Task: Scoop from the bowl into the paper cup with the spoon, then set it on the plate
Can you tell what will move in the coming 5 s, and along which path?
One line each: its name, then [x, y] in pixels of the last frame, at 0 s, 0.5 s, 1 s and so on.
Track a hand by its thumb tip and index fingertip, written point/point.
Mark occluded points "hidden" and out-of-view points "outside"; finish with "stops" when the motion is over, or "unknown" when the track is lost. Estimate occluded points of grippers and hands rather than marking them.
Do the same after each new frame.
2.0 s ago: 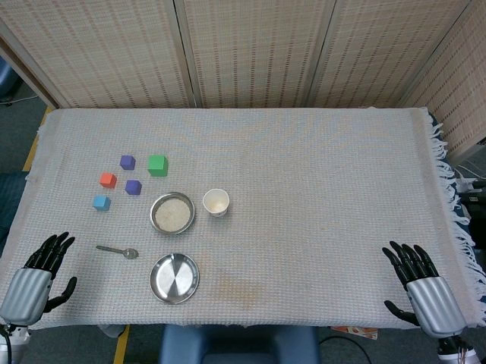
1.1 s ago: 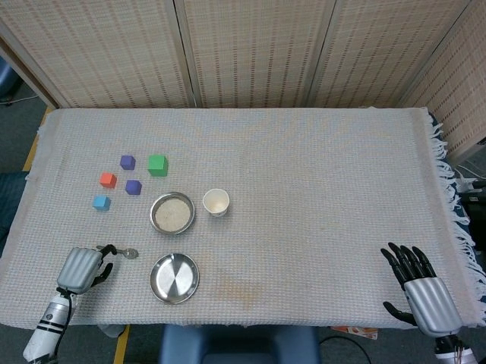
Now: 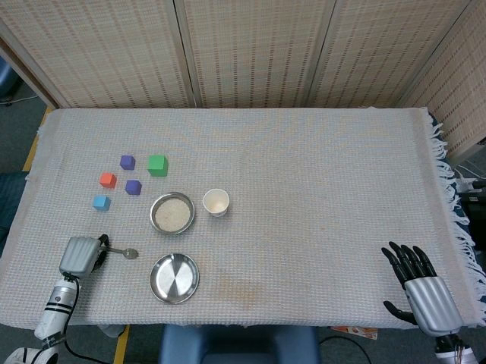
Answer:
small metal spoon: [119, 252] [119, 253] [120, 252] [120, 253] [120, 247] [129, 228] [151, 214] [154, 204] [152, 203] [154, 207] [155, 209]
left robot hand: [105, 252]/[107, 245] [106, 252]/[108, 246] [105, 253]/[107, 246] [105, 253]/[107, 247] [105, 246]/[107, 240] [112, 227]/[114, 220] [135, 211]/[138, 201] [144, 201]/[147, 194] [144, 201]/[151, 195] [146, 205]/[154, 200] [145, 206]/[151, 200]
right robot hand: [384, 302]/[382, 248] [383, 303]/[380, 249] [382, 303]/[379, 249] [381, 304]/[377, 251] [380, 306]/[376, 251] [380, 305]/[376, 251] [381, 305]/[377, 251] [381, 308]/[377, 253] [380, 311]/[374, 256] stops

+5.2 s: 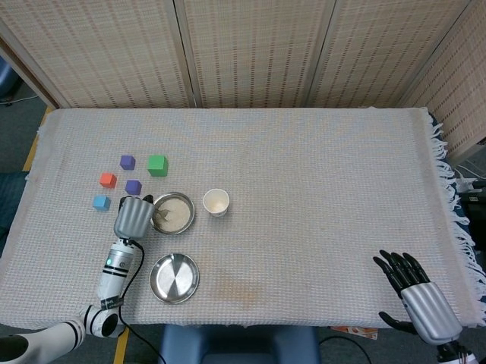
small metal spoon: [155, 210] [155, 210] [155, 204] [170, 195] [188, 195] [197, 196] [203, 198] [205, 197] [206, 194] [206, 190] [202, 189]
left robot hand: [145, 206]/[150, 199] [138, 208]/[140, 199] [138, 205]/[139, 198] [152, 196]/[153, 187] [171, 193]/[173, 182] [181, 194]/[184, 182] [189, 194]/[194, 184] [194, 193]/[202, 186] [195, 189]/[204, 184] [194, 185]/[203, 180] [189, 185]/[196, 179]
right robot hand: [379, 312]/[373, 257] [377, 313]/[372, 258] [377, 313]/[371, 258] [380, 312]/[374, 256] [383, 310]/[378, 254] [385, 309]/[380, 253] [386, 310]/[382, 253] [386, 313]/[382, 256] [385, 314]/[380, 258] stops

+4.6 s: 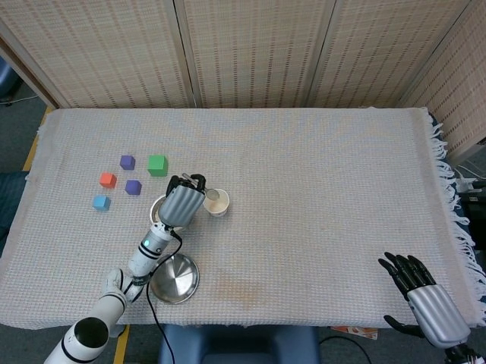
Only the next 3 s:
small metal spoon: [203, 188] [201, 189] [203, 223] [176, 264] [165, 276] stops
left robot hand: [192, 184]/[201, 179] [188, 185]/[194, 180] [187, 217]/[192, 208] [166, 255]/[173, 242] [156, 265]/[166, 245] [150, 266]/[163, 236] [104, 269]/[99, 229]
right robot hand: [384, 316]/[378, 259] [383, 316]/[377, 259] [380, 318]/[372, 261] [379, 323]/[370, 266] [379, 324]/[371, 267] [380, 325]/[372, 267] [386, 318]/[381, 261]

